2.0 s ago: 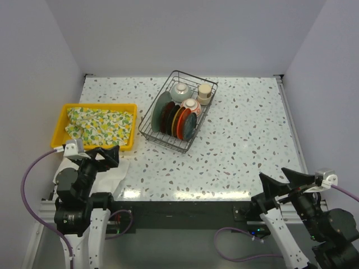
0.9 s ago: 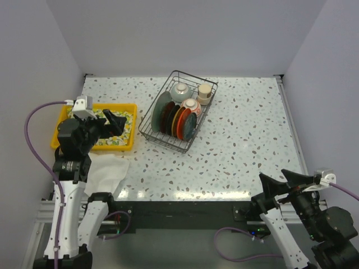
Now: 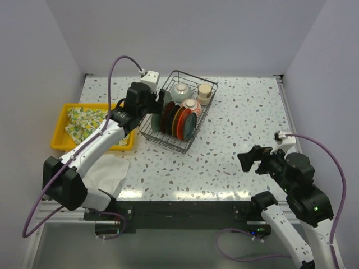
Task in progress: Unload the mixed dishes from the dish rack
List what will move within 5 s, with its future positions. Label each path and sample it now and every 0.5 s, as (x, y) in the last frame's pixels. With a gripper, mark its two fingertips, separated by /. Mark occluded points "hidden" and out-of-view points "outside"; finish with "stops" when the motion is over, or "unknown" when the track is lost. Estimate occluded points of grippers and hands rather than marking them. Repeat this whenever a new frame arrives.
pale green plate with flower: (161, 112) (161, 112) (161, 112) (160, 111) (160, 108) (153, 100) (150, 88) (173, 92) (183, 103) (190, 110) (194, 114)
robot's left gripper: (144, 98)/(161, 102) (149, 100)/(159, 104) (152, 105)/(158, 107) (153, 105)/(155, 106) (153, 100)/(156, 101) (145, 92)/(147, 93) (138, 83)/(141, 84) (159, 88)/(162, 89) (172, 108)/(174, 108) (176, 108)/(177, 108) (178, 112)/(179, 111)
robot's right gripper: (238, 153)/(258, 151) (235, 151)/(254, 150) (233, 151)/(252, 151) (232, 149)/(251, 149) (231, 148)/(250, 148) (225, 146)/(242, 146) (212, 136)/(226, 137) (204, 127)/(216, 129) (201, 120)/(211, 123) (204, 118)/(212, 121) (205, 119)/(205, 119)

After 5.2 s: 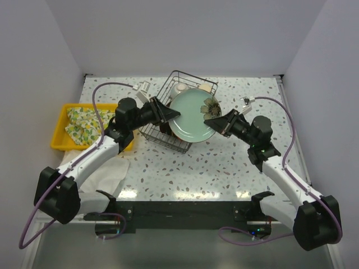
pale green plate with flower: (195, 115) (209, 118) (247, 106) (247, 112) (248, 116) stops
robot's left gripper: (176, 114)/(179, 113) (147, 113)/(164, 114) (128, 118)/(148, 121) (125, 121)/(146, 124) (126, 122)/(147, 125) (127, 122)/(148, 126) (132, 125)/(151, 129) (146, 114)/(164, 118) (155, 106)/(164, 108) (160, 110)/(165, 112) (162, 111)/(164, 112)
robot's right gripper: (206, 121)/(207, 121) (219, 124)/(220, 124) (250, 114)/(250, 115) (250, 119)/(250, 121) (253, 122)/(253, 124) (253, 122)/(259, 137) (252, 132)/(262, 147) (238, 140)/(255, 148) (232, 142)/(249, 148) stops

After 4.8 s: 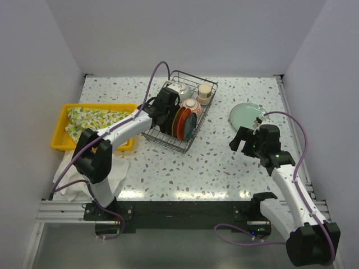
dark red floral plate: (167, 117) (167, 117) (165, 113) (162, 107) (166, 102) (186, 111) (201, 120) (208, 121) (216, 117) (240, 105) (252, 115)
robot's left gripper: (162, 111)/(164, 112) (162, 111)/(163, 112) (159, 106)/(161, 106) (152, 101)/(154, 101) (149, 95)/(151, 95) (175, 110)/(177, 111) (189, 116)/(190, 116) (188, 118)/(190, 119) (157, 108)/(175, 111) (133, 117)/(154, 121) (131, 120)/(152, 124)
robot's right gripper: (230, 144)/(247, 149) (230, 144)/(248, 149) (231, 144)/(248, 149) (227, 144)/(243, 148) (217, 134)/(230, 137) (213, 125)/(222, 128) (211, 123)/(217, 125) (213, 126)/(213, 126) (226, 120)/(226, 120) (251, 111)/(251, 112) (258, 122)/(259, 123)

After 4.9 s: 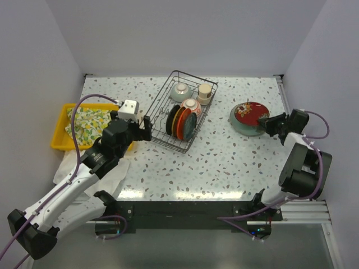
dark red floral plate: (252, 114) (251, 120) (251, 122) (249, 121) stops
black plate: (173, 120) (173, 120) (173, 120) (173, 120) (173, 120) (173, 120) (173, 120) (173, 120) (173, 119) (171, 115) (171, 110)
robot's left gripper: (131, 120)/(151, 124) (133, 121)/(154, 125) (136, 122)/(156, 127) (138, 124)/(157, 129) (139, 125)/(159, 130) (144, 123)/(163, 128) (156, 113)/(171, 117) (163, 113)/(171, 116) (168, 116)/(171, 117) (167, 112)/(169, 113) (161, 102)/(163, 103)
robot's right gripper: (259, 121)/(259, 121) (257, 126)/(257, 126) (257, 122)/(260, 131) (253, 120)/(260, 130) (251, 121)/(261, 132) (237, 122)/(252, 130) (230, 139)/(245, 145) (229, 142)/(244, 148) (229, 143)/(243, 149) (228, 143)/(243, 149) (226, 142)/(240, 147)

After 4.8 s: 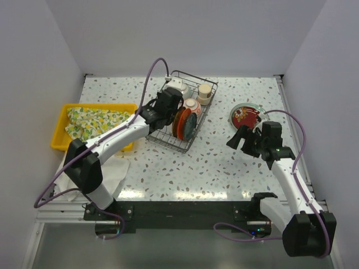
black plate: (170, 112) (174, 106) (185, 110) (194, 119) (203, 126) (217, 121) (242, 114) (248, 116) (249, 119) stops
robot's left gripper: (164, 106)/(166, 106) (156, 98)/(158, 98) (175, 110)/(176, 110) (192, 123)/(193, 123) (188, 123)/(194, 124) (158, 114)/(177, 118) (143, 119)/(164, 123) (143, 119)/(163, 124) (145, 120)/(165, 126) (148, 123)/(168, 129) (152, 119)/(171, 125)
robot's right gripper: (227, 143)/(242, 149) (222, 137)/(234, 142) (216, 130)/(226, 133) (213, 128)/(219, 130) (216, 130)/(216, 131) (231, 124)/(231, 124) (254, 124)/(254, 125) (256, 125)/(256, 125) (253, 123)/(257, 130) (249, 122)/(259, 132) (238, 124)/(252, 131)

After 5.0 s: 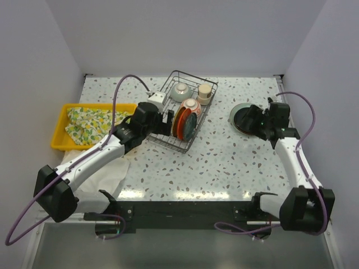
yellow patterned plate: (178, 122) (178, 122) (178, 122) (178, 122) (178, 121) (175, 116) (177, 114) (188, 117) (201, 124) (205, 127) (212, 122)
robot's left gripper: (152, 119)/(171, 125) (165, 112)/(177, 115) (171, 113)/(178, 115) (173, 115)/(176, 116) (173, 114)/(174, 115) (168, 108)/(170, 109) (164, 102)/(165, 103) (178, 114)/(179, 114) (190, 120)/(191, 120) (192, 124)/(193, 124) (169, 119)/(182, 120)
robot's right gripper: (238, 124)/(252, 131) (234, 140)/(249, 147) (230, 144)/(245, 150) (228, 146)/(243, 151) (227, 146)/(243, 151) (225, 147)/(240, 152) (219, 145)/(232, 149) (213, 129)/(222, 133) (213, 130)/(219, 133) (215, 131)/(215, 131) (219, 126)/(219, 126)

